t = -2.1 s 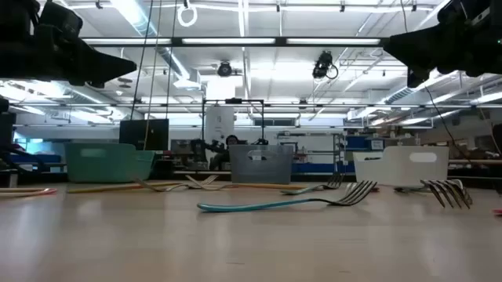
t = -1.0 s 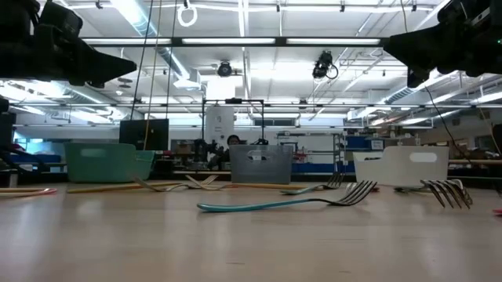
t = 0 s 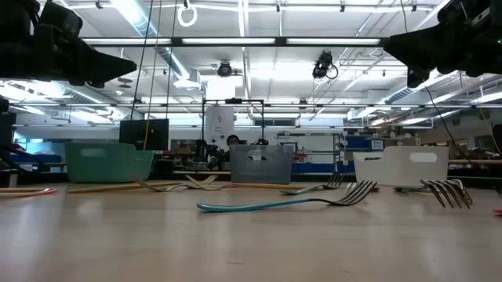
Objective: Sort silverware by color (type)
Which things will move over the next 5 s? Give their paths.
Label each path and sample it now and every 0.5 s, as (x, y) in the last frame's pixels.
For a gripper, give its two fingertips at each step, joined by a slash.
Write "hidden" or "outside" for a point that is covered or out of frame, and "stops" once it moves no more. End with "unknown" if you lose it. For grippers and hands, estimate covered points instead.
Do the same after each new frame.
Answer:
robot's left gripper: (136, 67)/(134, 66) (136, 64)/(134, 62) (136, 56)/(133, 52) (137, 55)/(136, 49) (135, 46)/(134, 41) (128, 17)/(127, 12) (128, 16)/(127, 10) (136, 25)/(135, 20) (155, 38)/(156, 34) (158, 41)/(158, 37) (157, 43)/(157, 39)
robot's right gripper: (387, 43)/(382, 49) (387, 43)/(382, 49) (388, 30)/(383, 36) (391, 9)/(386, 19) (381, 29)/(378, 38) (372, 33)/(370, 40) (348, 32)/(349, 39) (323, 44)/(324, 49) (311, 72)/(312, 76) (322, 104)/(322, 107) (347, 141)/(342, 142)

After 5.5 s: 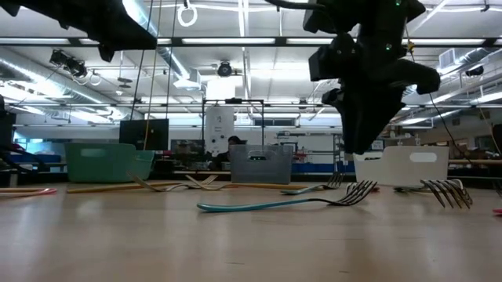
teal-handled fork: (313, 187) (312, 187) (312, 187) (311, 187) (312, 178) (312, 169) (306, 152) (289, 133) (257, 120) (250, 114) (255, 131)
robot's left gripper: (157, 48)/(158, 44) (161, 50)/(162, 46) (160, 52)/(161, 48) (159, 54)/(160, 51) (159, 55)/(159, 52) stops
robot's right gripper: (355, 153)/(346, 152) (327, 174)/(318, 168) (321, 187)/(314, 183) (323, 190)/(320, 188) (329, 188)/(328, 188) (325, 177)/(324, 177) (314, 154)/(313, 154) (286, 128)/(285, 128) (259, 120)/(260, 120) (248, 117)/(249, 117) (257, 134)/(257, 134)

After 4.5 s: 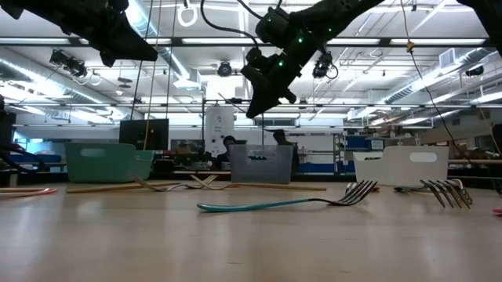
teal-handled fork: (250, 114) (255, 131) (256, 136) (256, 138) (256, 139) (256, 141) (258, 143) (262, 159) (265, 172) hidden hidden
robot's left gripper: (157, 59)/(158, 55) (157, 58)/(158, 55) (155, 62)/(155, 58) (157, 59)/(157, 56) (170, 47)/(170, 45) (172, 44)/(172, 42) (172, 43)/(173, 40) (172, 44)/(172, 42) (168, 57)/(166, 55) (179, 75)/(178, 73) (186, 73)/(187, 72)
robot's right gripper: (248, 117)/(249, 117) (257, 134)/(257, 134) (257, 138)/(258, 138) (258, 140)/(258, 140) (257, 141)/(258, 141) (259, 144)/(259, 144) (263, 147)/(264, 147) (261, 145)/(264, 146) (266, 148)/(269, 149) (274, 139)/(277, 139) (303, 150)/(306, 149)

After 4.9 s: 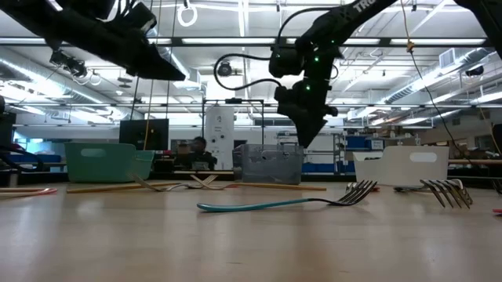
orange-handled fork: (257, 185) (257, 185) (257, 185) (257, 185) (257, 185) (257, 185) (257, 185) (262, 173) (273, 144) (284, 115) (313, 118)
gray plastic basket: (268, 164) (265, 164) (253, 164) stops
robot's left gripper: (185, 77)/(186, 76) (190, 61)/(191, 60) (190, 60)/(191, 59) (186, 70)/(187, 69) (176, 88)/(176, 86) (177, 87)/(177, 84) (177, 87)/(178, 85) (173, 95)/(174, 91) (189, 61)/(191, 59) stops
robot's right gripper: (302, 148)/(305, 147) (299, 156)/(303, 155) (292, 153)/(295, 153) (296, 142)/(297, 143) (258, 134)/(259, 135) (240, 137)/(241, 138) (233, 171)/(235, 171) (234, 191)/(235, 190) (250, 184)/(251, 184) (256, 111)/(257, 111) (295, 120)/(295, 120)

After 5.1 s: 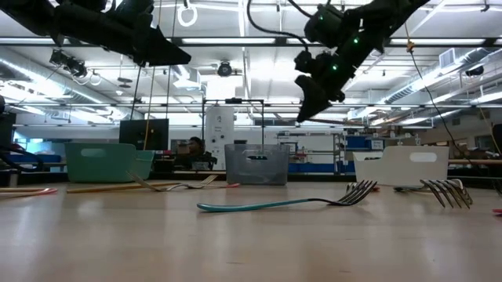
orange-handled fork: (319, 121) (328, 129) (330, 129) (342, 114) (354, 108) (370, 113) (386, 127) (393, 136) (396, 143) (399, 148) (402, 153)
robot's right gripper: (300, 122)/(300, 122) (314, 133)/(315, 133) (317, 131)/(318, 131) (329, 111)/(330, 111) (338, 108)/(339, 108) (355, 114)/(356, 114) (372, 128)/(372, 127) (378, 136)/(378, 135) (378, 147)/(378, 146) (380, 152)/(381, 151) (383, 156)/(384, 154)

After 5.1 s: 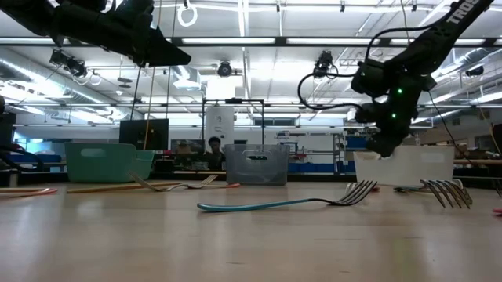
orange-handled fork: (402, 154) (408, 162) stops
robot's left gripper: (189, 62)/(191, 59) (189, 62)/(191, 59) (188, 64)/(191, 61) (189, 66)/(190, 60) (181, 49)/(174, 35) (184, 51)/(178, 38) (181, 58)/(176, 44) (185, 66)/(180, 58) (191, 40)/(186, 31) (128, 77)/(111, 61) (119, 71)/(101, 52)
robot's right gripper: (384, 156)/(386, 154) (384, 159)/(386, 156) (380, 154)/(382, 152) (349, 131)/(352, 130) (306, 103)/(309, 105) (296, 84)/(299, 88) (286, 96)/(289, 100) (289, 93)/(292, 99) (302, 76)/(302, 84) (331, 117)/(328, 122) (336, 94)/(333, 102)

